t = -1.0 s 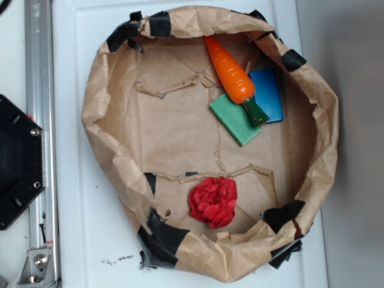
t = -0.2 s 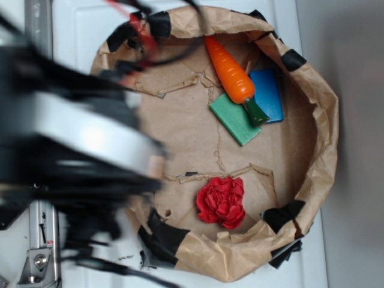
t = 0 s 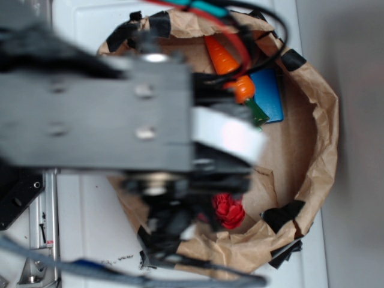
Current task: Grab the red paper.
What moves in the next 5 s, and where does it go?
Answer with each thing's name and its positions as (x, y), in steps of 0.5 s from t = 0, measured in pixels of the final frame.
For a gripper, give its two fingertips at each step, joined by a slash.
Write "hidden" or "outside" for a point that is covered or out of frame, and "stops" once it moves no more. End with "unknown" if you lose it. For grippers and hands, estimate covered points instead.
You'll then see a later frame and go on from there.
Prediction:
crumpled red paper: (221, 202) (221, 202) (221, 202) (221, 211) (221, 221) (230, 224) (266, 226) (267, 221) (266, 210) (266, 210) (262, 216)
robot's right gripper: (185, 114)/(174, 191) (209, 109)/(200, 184) (235, 104)/(208, 162) (281, 82)/(247, 131) (253, 157)/(207, 192) (253, 170)/(210, 211) (259, 190)/(232, 231) (246, 174)/(233, 197) (253, 104)/(244, 126) (278, 142)/(245, 185) (284, 193)/(242, 231)

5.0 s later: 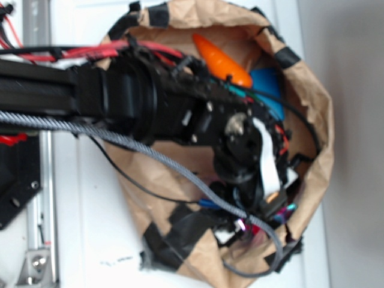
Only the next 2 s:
crumpled red paper: (262, 216) (272, 221) (259, 206) hidden hidden
robot's right gripper: (284, 193)/(242, 231) (290, 206)/(258, 234) (267, 181)/(243, 207) (234, 95)/(219, 127) (191, 97)/(187, 134)

